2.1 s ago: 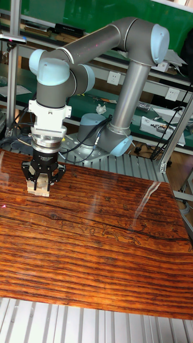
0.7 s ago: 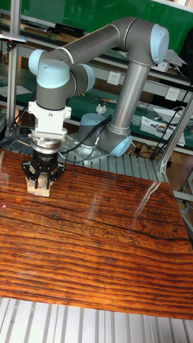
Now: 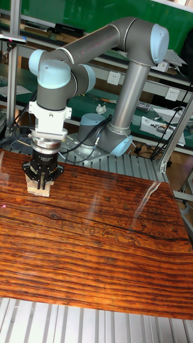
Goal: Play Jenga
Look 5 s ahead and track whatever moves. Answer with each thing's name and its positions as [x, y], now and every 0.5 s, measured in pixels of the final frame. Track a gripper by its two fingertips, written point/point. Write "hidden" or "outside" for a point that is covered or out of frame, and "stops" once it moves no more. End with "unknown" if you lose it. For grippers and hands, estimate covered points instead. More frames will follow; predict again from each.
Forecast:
black two-finger gripper: [39, 189]/[43, 189] [37, 190]/[46, 190] [36, 190]/[48, 191] [37, 193]/[51, 194] [36, 194]/[51, 195] [36, 193]/[50, 193] [37, 191]/[50, 191] [36, 190]/[50, 189] [36, 189]/[50, 188] [36, 188]/[50, 187] [37, 187]/[49, 187]

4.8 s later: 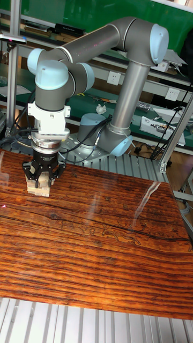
black two-finger gripper: [36, 187]/[49, 187] [37, 187]/[48, 187] [38, 187]/[48, 187] [38, 187]/[47, 187] [38, 188]/[47, 188] stops

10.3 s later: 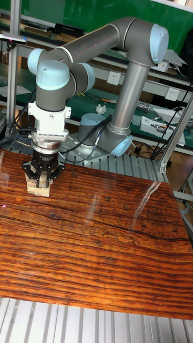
wooden Jenga block: [42, 181] [42, 182] [42, 182] [42, 182] [42, 183] [42, 183] [43, 183] [42, 184] stops
black two-finger gripper: [37, 187]/[47, 187] [37, 187]/[47, 188] [37, 188]/[47, 188] [37, 188]/[47, 188] [37, 189]/[47, 189] [38, 189]/[47, 189] [38, 189]/[48, 189] [38, 190]/[47, 190] [37, 190]/[47, 190] stops

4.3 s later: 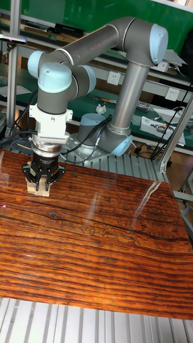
black two-finger gripper: [37, 191]/[47, 191] [37, 191]/[47, 191] [37, 192]/[46, 192] [36, 192]/[46, 193] [37, 193]/[46, 193] [37, 193]/[47, 193] stops

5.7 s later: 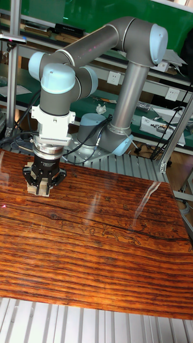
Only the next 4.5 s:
black two-finger gripper: [37, 194]/[47, 194] [38, 193]/[48, 193] [37, 192]/[47, 192] [37, 191]/[46, 191] [36, 190]/[46, 190] [36, 190]/[46, 190] stops

